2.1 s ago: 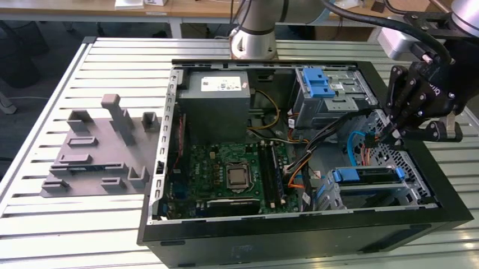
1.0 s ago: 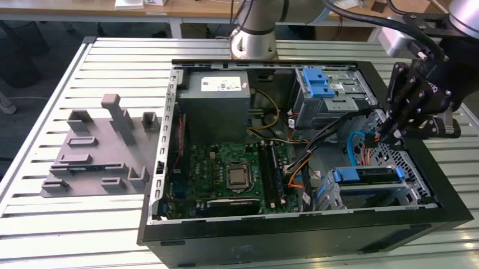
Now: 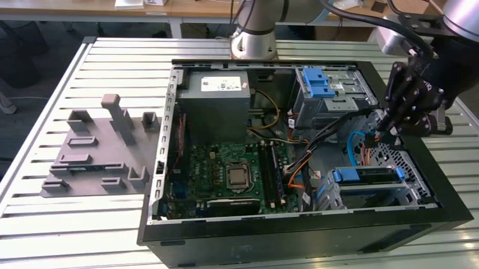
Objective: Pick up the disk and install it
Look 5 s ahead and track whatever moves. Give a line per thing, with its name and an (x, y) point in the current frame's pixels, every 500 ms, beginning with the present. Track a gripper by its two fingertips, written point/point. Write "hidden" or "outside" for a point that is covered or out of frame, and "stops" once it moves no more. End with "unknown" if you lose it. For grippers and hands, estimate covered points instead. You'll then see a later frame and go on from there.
gripper: (381, 131)/(383, 139) (380, 129)/(382, 137) (379, 130)/(382, 138) (380, 133)/(382, 140) (380, 134)/(382, 138) (379, 135)/(380, 138) (379, 137)/(380, 140) (380, 139)/(381, 142) (381, 141)/(382, 144) (381, 142)/(383, 145) (383, 145)/(385, 148)

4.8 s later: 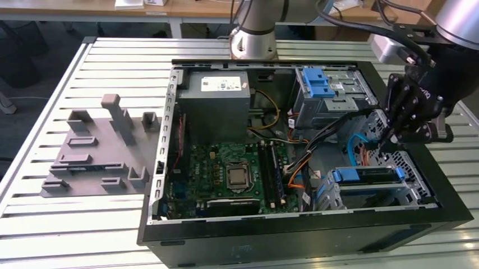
gripper: (382, 144)/(384, 147) (384, 146)/(386, 149) (387, 149)/(388, 152) (388, 150)/(389, 154) (389, 152)/(390, 156) (389, 152)/(391, 155) (391, 150)/(392, 153) (390, 150)/(392, 153) (390, 153)/(392, 156) (390, 155)/(392, 159) (389, 156)/(391, 160)

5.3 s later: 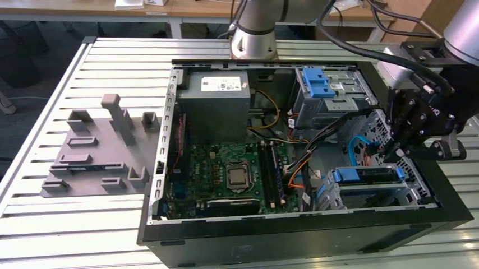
gripper: (387, 155)/(389, 158) (385, 154)/(387, 157) (384, 155)/(386, 158) (382, 155)/(384, 159) (382, 155)/(383, 159) (382, 156)/(383, 159) (380, 155)/(382, 159) (378, 156)/(380, 159) (379, 160)/(380, 163) stops

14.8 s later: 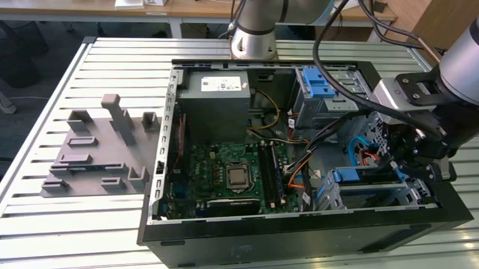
gripper: (383, 166)/(383, 166) (384, 165)/(384, 165) (385, 163)/(385, 164) (387, 162)/(387, 162) (389, 159)/(389, 160) (392, 156)/(392, 156) (394, 154)/(394, 154) (390, 154)/(391, 154) (386, 152)/(386, 152) (381, 148)/(381, 149) (378, 147)/(378, 148)

